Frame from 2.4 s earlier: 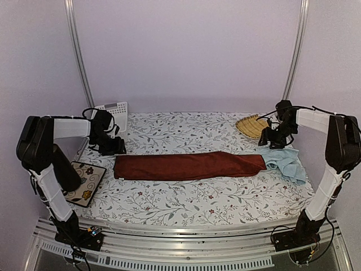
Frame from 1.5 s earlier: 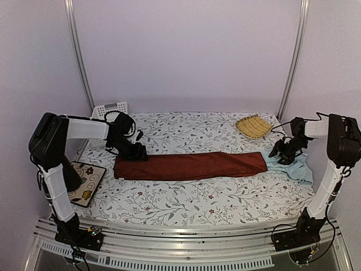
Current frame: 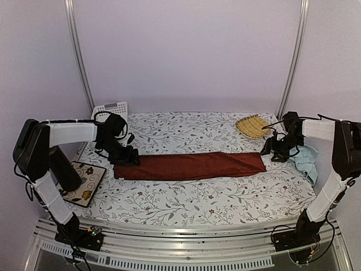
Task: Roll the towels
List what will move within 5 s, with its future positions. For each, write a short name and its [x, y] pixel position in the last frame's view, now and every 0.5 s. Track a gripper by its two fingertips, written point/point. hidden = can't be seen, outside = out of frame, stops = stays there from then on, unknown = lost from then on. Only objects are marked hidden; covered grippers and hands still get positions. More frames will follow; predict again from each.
robot's left gripper: [126, 164]/[140, 164] [119, 175]/[132, 175] [115, 181]/[128, 182] [121, 160]/[134, 160] [126, 170]/[139, 170] stops
robot's right gripper: [261, 153]/[272, 159] [258, 154]/[269, 161] [257, 159]/[268, 165] [255, 164]/[266, 171] [251, 160]/[260, 168] [250, 149]/[257, 157] [256, 161]/[264, 168] [253, 162]/[260, 170] [254, 165]/[256, 168] [256, 150]/[256, 151] [255, 162]/[260, 164]

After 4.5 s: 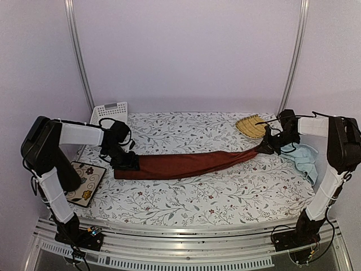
robot's left gripper: [127, 170]/[140, 170] [127, 169]/[140, 170] [123, 168]/[136, 170] [120, 167]/[135, 170] [116, 160]/[133, 163] [116, 170]/[132, 172] [116, 171]/[132, 174] [115, 170]/[131, 172] [114, 169]/[129, 171] stops
robot's right gripper: [256, 151]/[256, 151] [256, 161]/[260, 163] [255, 165]/[261, 168] [258, 166]/[266, 168] [254, 169]/[262, 170] [254, 170]/[262, 171] [257, 171]/[260, 171] [259, 168]/[260, 168] [258, 170]/[261, 170] [255, 175]/[260, 175] [251, 174]/[261, 174]

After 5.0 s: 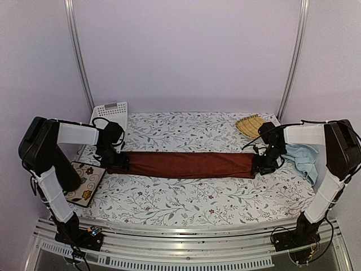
robot's left gripper: [112, 168]/[127, 170] [109, 164]/[127, 166] [118, 151]/[137, 152] [121, 158]/[140, 160] [120, 164]/[138, 166] [120, 164]/[138, 166] [120, 165]/[138, 167] [117, 167]/[135, 170] [115, 168]/[129, 169] [112, 167]/[128, 169] [111, 161]/[128, 164]
robot's right gripper: [252, 174]/[261, 174] [247, 163]/[258, 167] [249, 159]/[259, 165] [254, 171]/[261, 175] [256, 171]/[257, 171] [257, 171]/[257, 171] [257, 170]/[258, 170] [257, 167]/[258, 167] [259, 171]/[259, 171] [256, 173]/[260, 173] [248, 154]/[256, 155]

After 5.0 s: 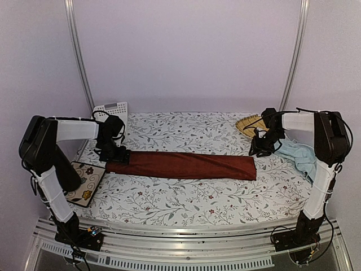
dark red towel: [181, 165] [181, 165] [181, 165] [181, 165] [181, 165] [181, 165] [181, 165] [181, 165] [182, 165] [191, 166] [201, 167]
robot's left gripper: [111, 161]/[128, 163] [110, 168]/[127, 171] [110, 169]/[127, 172] [113, 169]/[125, 171] [110, 167]/[128, 170] [118, 155]/[136, 157] [134, 152]/[152, 156] [135, 154]/[153, 158] [134, 153]/[152, 158] [132, 154]/[150, 159] [130, 162]/[147, 167]
robot's right gripper: [249, 154]/[257, 156] [248, 154]/[254, 156] [249, 157]/[250, 157] [253, 153]/[254, 153] [251, 151]/[257, 152] [252, 158]/[261, 161] [250, 164]/[259, 169] [247, 163]/[254, 168] [249, 167]/[249, 168] [264, 167]/[264, 167] [278, 168]/[279, 168]

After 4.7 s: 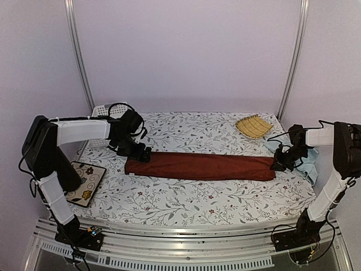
dark red towel: [200, 167] [201, 167] [200, 166] [192, 166] [184, 166] [181, 166] stops
robot's left gripper: [131, 155]/[149, 161] [131, 167]/[147, 172] [132, 163]/[148, 168] [131, 159]/[148, 163] [118, 153]/[136, 153] [116, 156]/[133, 155] [119, 155]/[137, 153] [132, 145]/[149, 144] [158, 146]/[173, 152] [166, 150]/[175, 154] [167, 153]/[175, 157]
robot's right gripper: [271, 168]/[271, 168] [279, 162]/[279, 162] [252, 149]/[253, 150] [219, 144]/[219, 144] [185, 147]/[186, 147] [174, 156]/[174, 156] [163, 156]/[169, 157] [199, 136]/[208, 138] [218, 159]/[226, 161] [218, 164]/[226, 167] [218, 165]/[225, 168]

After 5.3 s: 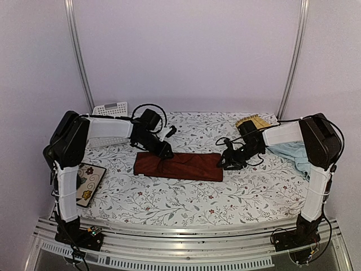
robot's left gripper: [168, 155]/[173, 157] [169, 155]/[169, 155] [161, 137]/[161, 137] [152, 148]/[152, 148] [146, 152]/[150, 151] [136, 150]/[152, 149] [138, 162]/[152, 160] [142, 166]/[153, 165] [140, 169]/[151, 168] [145, 170]/[151, 169] [146, 169]/[152, 168]
robot's right gripper: [218, 166]/[224, 169] [216, 166]/[222, 169] [216, 166]/[222, 169] [213, 165]/[220, 167] [211, 166]/[219, 167] [210, 167]/[217, 168] [210, 166]/[218, 167] [212, 168]/[220, 169] stops

